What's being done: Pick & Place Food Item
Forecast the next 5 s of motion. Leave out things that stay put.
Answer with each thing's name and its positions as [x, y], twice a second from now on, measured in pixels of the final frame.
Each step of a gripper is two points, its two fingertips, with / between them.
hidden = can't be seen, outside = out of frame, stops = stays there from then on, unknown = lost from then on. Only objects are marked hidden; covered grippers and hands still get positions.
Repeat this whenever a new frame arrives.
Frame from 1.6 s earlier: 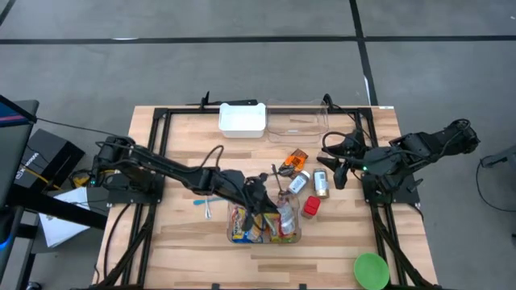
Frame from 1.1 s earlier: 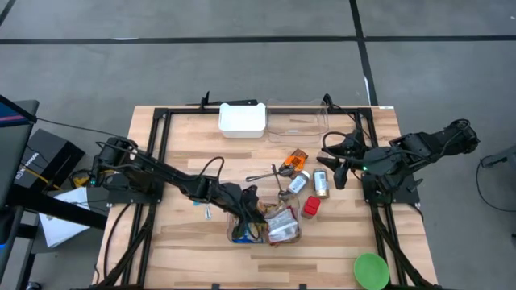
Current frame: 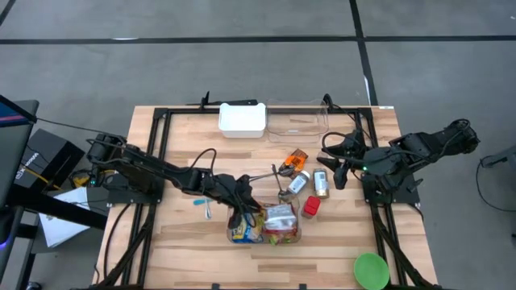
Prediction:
robot's left gripper: [261, 209]/[260, 213] [261, 206]/[260, 212] [260, 190]/[260, 196] [259, 181]/[259, 185] [273, 199]/[272, 203] [283, 215]/[283, 215] [277, 220]/[277, 220] [276, 221]/[276, 221] [276, 219]/[276, 219] [267, 183]/[266, 189] [244, 144]/[245, 152]

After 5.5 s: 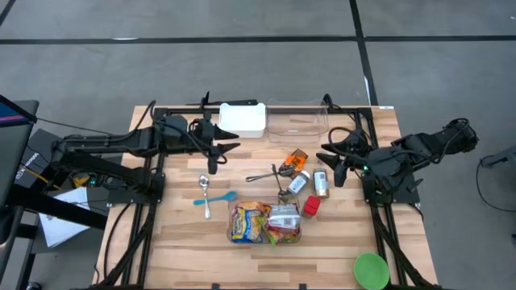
robot's left gripper: [239, 138]/[240, 144] [238, 125]/[241, 132] [237, 122]/[240, 131] [236, 121]/[240, 130] [237, 124]/[240, 132] [237, 129]/[241, 137] stops
robot's right gripper: [317, 154]/[321, 146] [317, 151]/[325, 142] [326, 132]/[338, 123] [328, 135]/[340, 121] [328, 146]/[339, 132] [325, 138]/[338, 126] [331, 158]/[343, 145] [323, 158]/[336, 150] [320, 157]/[335, 151] [315, 160]/[328, 153] [313, 159]/[326, 152]

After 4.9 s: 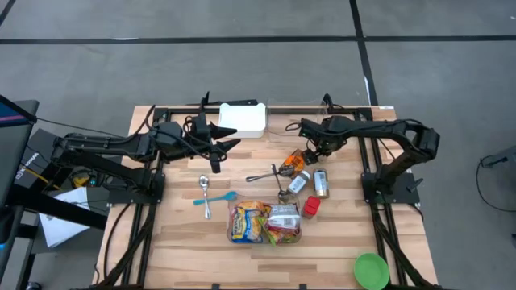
small clear spice shaker: [322, 157] [322, 157] [322, 157] [322, 157] [322, 157] [322, 157] [322, 150] [319, 131] [316, 114] [313, 111] [307, 114]
robot's right gripper: [313, 159]/[326, 152] [315, 158]/[327, 152] [318, 162]/[329, 156] [316, 159]/[328, 153] [317, 159]/[327, 154] [319, 159]/[326, 155] [321, 160]/[328, 156] [314, 139]/[322, 136] [308, 114]/[316, 111] [308, 113]/[316, 110] [302, 119]/[309, 115]

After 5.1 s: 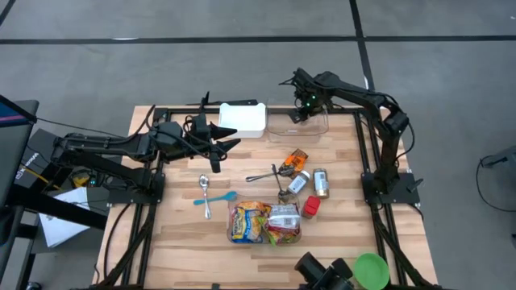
robot's right gripper: [301, 120]/[308, 116] [297, 119]/[304, 115] [298, 118]/[305, 115] [299, 118]/[306, 114] [300, 116]/[307, 113] [301, 115]/[309, 112] [301, 111]/[309, 107] [297, 131]/[304, 124] [318, 174]/[320, 161] [325, 195]/[316, 178] [325, 210]/[311, 196]

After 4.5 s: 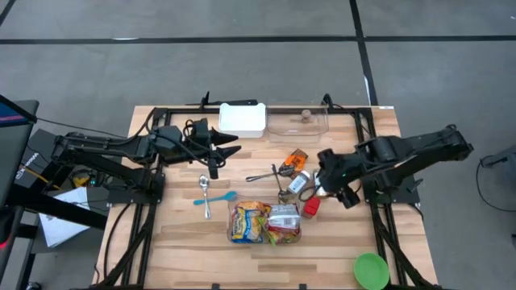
red-capped spice jar: [310, 207] [310, 207] [310, 207] [310, 207] [310, 207] [310, 207] [310, 207] [311, 205] [312, 201] [309, 175] [304, 144]
robot's right gripper: [325, 195]/[316, 178] [325, 210]/[311, 196] [320, 213]/[306, 201] [318, 211]/[305, 199] [317, 213]/[304, 202] [317, 214]/[305, 204] [316, 214]/[306, 205] [316, 215]/[307, 206] [320, 209]/[311, 199] [313, 192]/[306, 181] [303, 165]/[298, 152]

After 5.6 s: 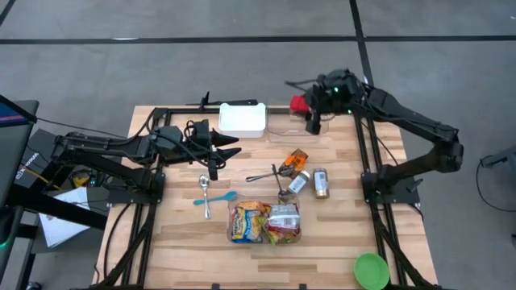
red-capped spice jar: [299, 106] [290, 98] [282, 104] [279, 108] [279, 108] [280, 108] [278, 111] [277, 114] stops
robot's right gripper: [294, 112]/[297, 99] [285, 100]/[290, 91] [278, 110]/[283, 102] [273, 115]/[279, 108] [275, 115]/[281, 108] [274, 114]/[280, 108] [273, 120]/[278, 114] [272, 121]/[279, 113] [277, 119]/[284, 111] [281, 121]/[288, 112] [286, 120]/[294, 111]

